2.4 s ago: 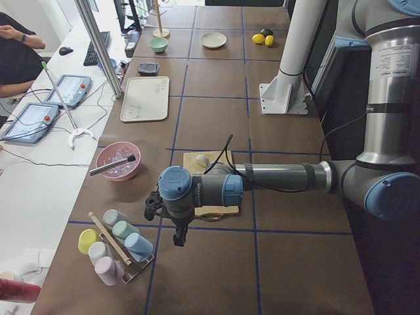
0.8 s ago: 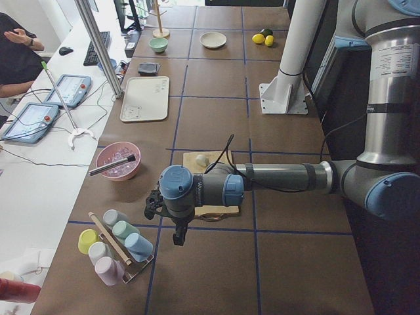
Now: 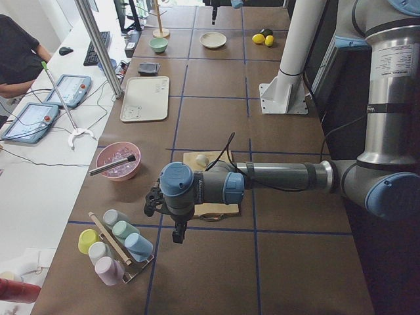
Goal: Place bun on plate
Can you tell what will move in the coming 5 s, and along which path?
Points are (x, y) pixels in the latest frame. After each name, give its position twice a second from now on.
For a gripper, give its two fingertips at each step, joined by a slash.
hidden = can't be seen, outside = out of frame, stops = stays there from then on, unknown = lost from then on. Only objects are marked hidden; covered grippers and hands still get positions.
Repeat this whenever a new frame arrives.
cream round plate: (213, 40) (213, 40) (213, 40) (213, 40) (213, 41) (211, 41) (205, 53) (199, 65) (199, 78) (203, 90) (204, 92)
robot's right gripper: (214, 27)/(215, 22) (215, 35)/(215, 30) (215, 37)/(216, 32) (215, 37)/(216, 33) (215, 36)/(215, 36) (212, 35)/(212, 35) (202, 36)/(202, 36) (200, 55)/(201, 55) (205, 75)/(205, 75) (209, 83)/(209, 83) (210, 85)/(210, 84)

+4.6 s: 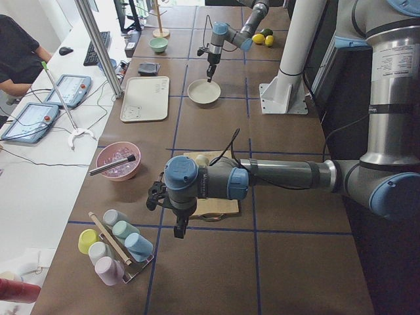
small white bun: (202, 160) hidden hidden hidden hidden (202, 160) (202, 160) (202, 160) (201, 154) (199, 141) (197, 129)
robot's left gripper: (182, 233)/(189, 209) (182, 233)/(189, 209) (181, 219)/(187, 196) (189, 179)/(194, 160) (200, 166)/(203, 150) (200, 165)/(203, 150) (201, 167)/(204, 152) (201, 167)/(204, 154) (202, 165)/(203, 157) (202, 162)/(203, 157) (200, 145)/(201, 141)
robot's right gripper: (209, 84)/(210, 83) (209, 85)/(210, 84) (204, 78)/(208, 74) (200, 59)/(202, 51) (195, 36)/(196, 28) (197, 23)/(196, 15) (197, 20)/(196, 13) stops

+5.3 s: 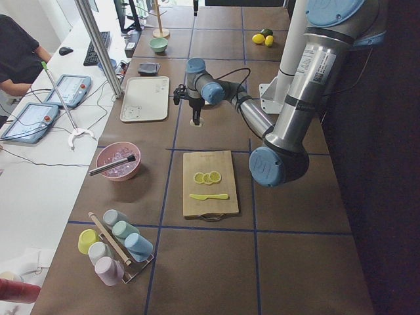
small white bun: (196, 122) (199, 106) (202, 91) (204, 91) (206, 94) stops
robot's left gripper: (198, 126)/(198, 123) (202, 94)/(202, 92) (203, 88)/(203, 86) (205, 93)/(205, 91) (206, 95)/(206, 92) (206, 96)/(205, 90) (195, 94)/(194, 85) (182, 110)/(186, 99) (168, 142)/(176, 128) (165, 181)/(175, 162) (175, 228)/(184, 205)
robot's right gripper: (196, 18)/(196, 11) (198, 15)/(197, 8) (200, 9)/(200, 4) (200, 8)/(200, 3) (200, 8)/(200, 2) (200, 7)/(200, 2) (200, 7)/(199, 2) (204, 3)/outside (210, 4)/outside stops

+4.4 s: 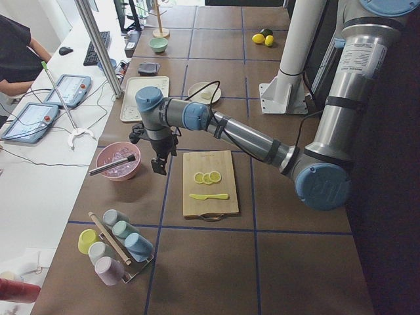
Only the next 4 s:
robot's left gripper: (165, 175)/(174, 157) (173, 225)/(182, 202) (179, 236)/(187, 212) stops

